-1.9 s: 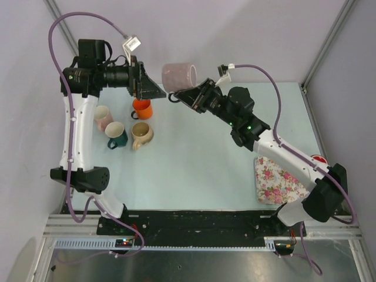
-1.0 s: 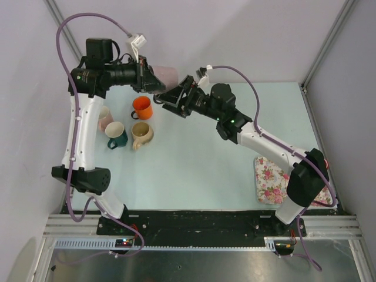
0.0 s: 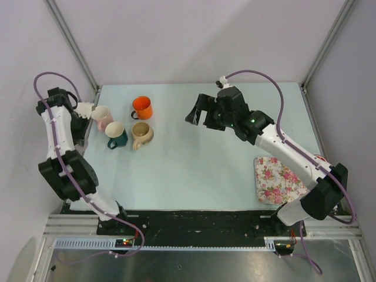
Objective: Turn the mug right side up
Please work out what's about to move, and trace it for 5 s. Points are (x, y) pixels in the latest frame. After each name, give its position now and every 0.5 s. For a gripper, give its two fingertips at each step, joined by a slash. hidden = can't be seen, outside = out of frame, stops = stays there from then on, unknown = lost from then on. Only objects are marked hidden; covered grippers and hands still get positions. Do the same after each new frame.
mauve mug with black handle: (78, 142) (84, 143) (91, 144) (96, 145) stops
red mug: (314, 168) (314, 168) (314, 168) (314, 168) (312, 168) (307, 167) (302, 167) stops
robot's left gripper: (82, 145)/(82, 145) (100, 147)/(100, 147) (98, 147)/(106, 149) (87, 135)/(103, 139) (89, 130)/(106, 134) (89, 129)/(106, 134) (90, 129)/(107, 134) (93, 124)/(109, 129) stops
robot's right gripper: (187, 119)/(205, 123) (202, 115)/(222, 121) (256, 118)/(276, 131) (329, 159)/(337, 182) (327, 157)/(330, 178) (311, 153)/(316, 173) (312, 155)/(324, 175) (287, 166)/(309, 164) (297, 176)/(317, 167) (301, 172)/(322, 163) (299, 182)/(321, 176)

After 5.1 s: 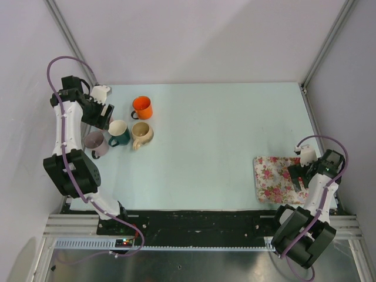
red mug: (302, 168) (299, 166) (297, 166) (297, 166) (294, 167) (289, 167) (287, 164) (278, 128) (222, 96) (186, 84) (176, 78)
robot's left gripper: (93, 121)/(108, 128) (93, 121)/(109, 128) (93, 121)/(109, 128) (92, 122)/(107, 129) (92, 123)/(108, 129) (92, 123)/(108, 129) (99, 120)/(114, 127) (117, 109)/(131, 117) (152, 89)/(162, 97) (171, 85)/(175, 94) (176, 88)/(176, 90)
robot's right gripper: (296, 185)/(317, 179) (294, 184)/(306, 180) (297, 180)/(317, 174) (300, 175)/(315, 170) (296, 180)/(304, 176) (298, 180)/(300, 179) (296, 176)/(298, 175) (289, 143)/(292, 142) (228, 112)/(230, 111) (183, 101)/(185, 100) (171, 97)/(173, 96)

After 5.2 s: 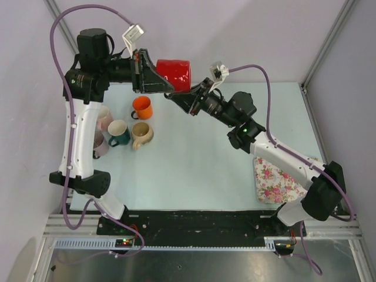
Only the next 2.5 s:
red mug: (173, 76) (142, 91) (126, 130) (119, 163) stops
robot's left gripper: (175, 88)/(175, 88) (146, 98)/(147, 99) (118, 170)/(119, 171) (122, 171)/(123, 173) (115, 154)/(130, 165) (90, 145)/(116, 147)
robot's right gripper: (169, 95)/(171, 93) (177, 120)/(193, 111) (193, 133)/(212, 122) (198, 135)/(216, 124) (208, 128)/(228, 121) (259, 135)/(281, 140)

